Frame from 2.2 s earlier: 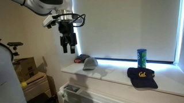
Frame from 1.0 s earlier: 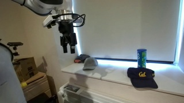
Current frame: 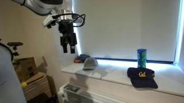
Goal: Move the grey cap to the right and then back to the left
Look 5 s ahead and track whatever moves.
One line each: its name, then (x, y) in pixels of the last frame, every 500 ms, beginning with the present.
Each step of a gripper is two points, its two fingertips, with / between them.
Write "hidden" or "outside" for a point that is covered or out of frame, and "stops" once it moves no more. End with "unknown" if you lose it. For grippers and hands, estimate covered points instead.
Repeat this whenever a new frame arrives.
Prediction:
black two-finger gripper: (66, 53)/(73, 53) (66, 52)/(73, 53) (66, 45)/(74, 44) (66, 43)/(74, 41) (65, 47)/(75, 46) (59, 47)/(71, 47) (45, 55)/(61, 55) (38, 61)/(54, 62) (45, 61)/(58, 61) (50, 60)/(61, 61) (56, 58)/(67, 58)

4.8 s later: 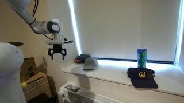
black two-finger gripper: (52, 60)/(63, 60) (63, 56)/(72, 55) (69, 53)/(77, 52) (78, 52)/(85, 50) (86, 52)/(92, 52) (88, 51)/(94, 51) (88, 52)/(94, 52) (86, 55)/(92, 55) (84, 59)/(89, 58) (84, 56)/(89, 56) (86, 56)/(91, 56)

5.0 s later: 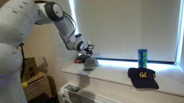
black two-finger gripper: (86, 56)/(91, 56) (90, 54)/(96, 55) (90, 56)/(95, 56) (88, 58)/(94, 59) (89, 58)/(93, 59) (89, 58)/(93, 59) (90, 58)/(92, 58) (89, 58)/(92, 58) (88, 58)/(92, 58) stops

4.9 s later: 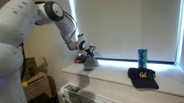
grey cap: (91, 64) (91, 64) (91, 64) (91, 64) (93, 62) (99, 53) (104, 44) (111, 39) (119, 47) (119, 52) (120, 63)
black two-finger gripper: (87, 58)/(93, 59) (88, 62)/(94, 64) (89, 61)/(94, 63) (90, 62)/(93, 63) (92, 60)/(93, 61) (97, 51)/(98, 52) (102, 42)/(103, 43) (108, 36)/(109, 37) (116, 43)/(117, 43) (117, 48)/(118, 49) (117, 51)/(118, 52)

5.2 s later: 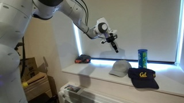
black two-finger gripper: (117, 51)/(118, 52) (116, 51)/(118, 52) (115, 51)/(117, 53) (112, 53)/(114, 55) (113, 53)/(114, 55) (116, 55)/(118, 57) (115, 57)/(116, 60) (116, 58)/(118, 60) (117, 58)/(119, 61) (118, 59)/(120, 62) (118, 60)/(121, 63)

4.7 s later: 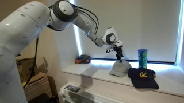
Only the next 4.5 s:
grey cap: (120, 69) (120, 69) (120, 69) (120, 68) (116, 61) (110, 59) (103, 56) (97, 54) (92, 56) (87, 57)
black two-finger gripper: (118, 60)/(121, 62) (118, 61)/(121, 63) (118, 62)/(120, 65) (119, 62)/(120, 63) (116, 55)/(116, 56) (108, 53)/(109, 53) (101, 51)/(102, 51) (94, 49)/(95, 50) (90, 50)/(91, 50) (86, 51)/(87, 51)

